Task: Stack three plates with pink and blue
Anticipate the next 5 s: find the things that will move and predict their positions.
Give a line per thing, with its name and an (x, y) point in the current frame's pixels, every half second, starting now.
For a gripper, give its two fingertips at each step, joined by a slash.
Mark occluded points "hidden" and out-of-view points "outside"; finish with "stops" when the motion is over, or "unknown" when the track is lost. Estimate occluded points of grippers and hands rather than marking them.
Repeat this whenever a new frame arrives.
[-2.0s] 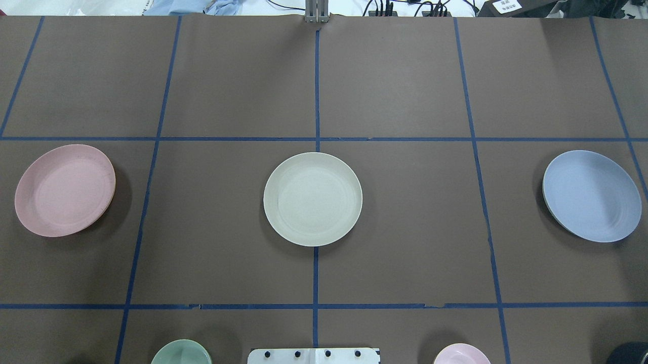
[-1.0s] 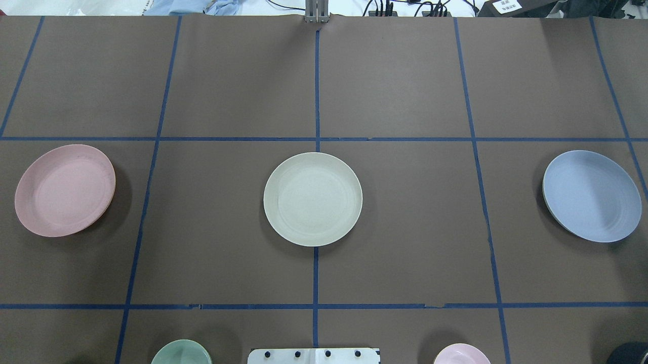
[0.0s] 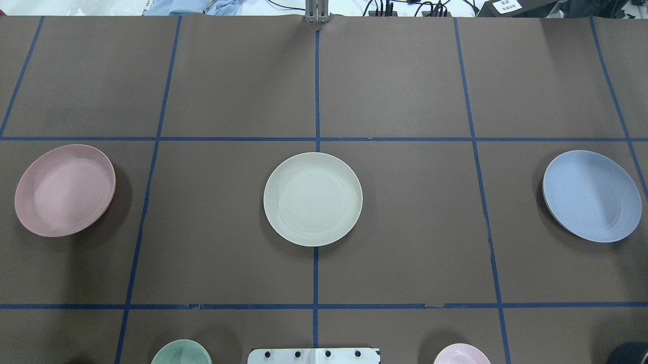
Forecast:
pink plate: (65, 190) (65, 190) (65, 190) (65, 192) (57, 192) (61, 169) (84, 131) (165, 111) (241, 124) (271, 128) (296, 151)
robot's left gripper: outside outside/(19, 170) (8, 185)/(32, 185) (24, 188)/(27, 188) (18, 190)/(20, 190) (8, 170)/(10, 170) (40, 123)/(41, 122) (126, 119)/(127, 118) (188, 135)/(189, 134) (220, 138)/(222, 137) (247, 159)/(248, 158)
robot's right gripper: outside outside outside outside outside outside (633, 180)/outside (624, 193)/outside (618, 200)/(647, 193) (625, 201)/(632, 199) (627, 200)/(629, 200)

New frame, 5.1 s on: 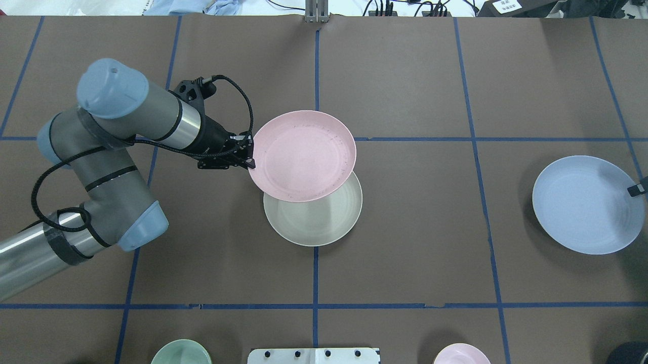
pink plate: (302, 156) (313, 180) (317, 190) (316, 192) (316, 195) (315, 197) (315, 197) hidden hidden hidden hidden
blue plate: (588, 204) (599, 185) (601, 177) (530, 168) (459, 160) (387, 152) (351, 164) (317, 193) stops
robot's left gripper: (252, 165)/(253, 165) (265, 189)/(267, 188) (267, 200)/(269, 199) (246, 199)/(271, 191) (194, 172)/(229, 165) (126, 152)/(163, 152) (71, 138)/(110, 139) (55, 132)/(95, 132) (54, 132)/(94, 132) (50, 131)/(90, 130) outside/(40, 106)
robot's right gripper: (629, 197)/(631, 197) (640, 182)/(641, 182) (641, 171)/(642, 171) (626, 143)/(627, 144) (549, 118)/(550, 119) (444, 148)/(445, 149) (380, 181)/(382, 182) (364, 196)/(366, 196) (363, 184)/(381, 187) (427, 139)/(469, 139) (583, 125)/(623, 107)

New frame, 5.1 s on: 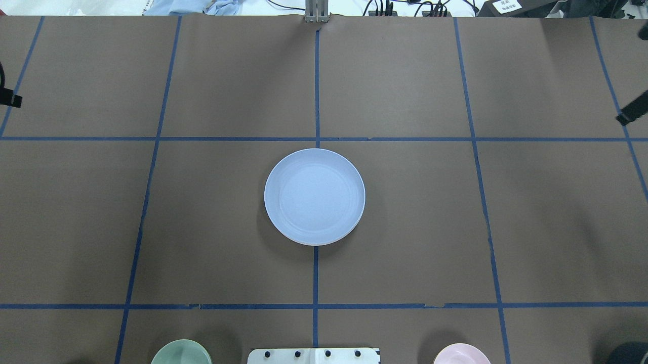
robot's left gripper: outside/(20, 102) outside outside outside outside outside outside outside outside outside outside
robot's right gripper: (619, 127)/outside outside outside outside outside outside outside outside outside stops

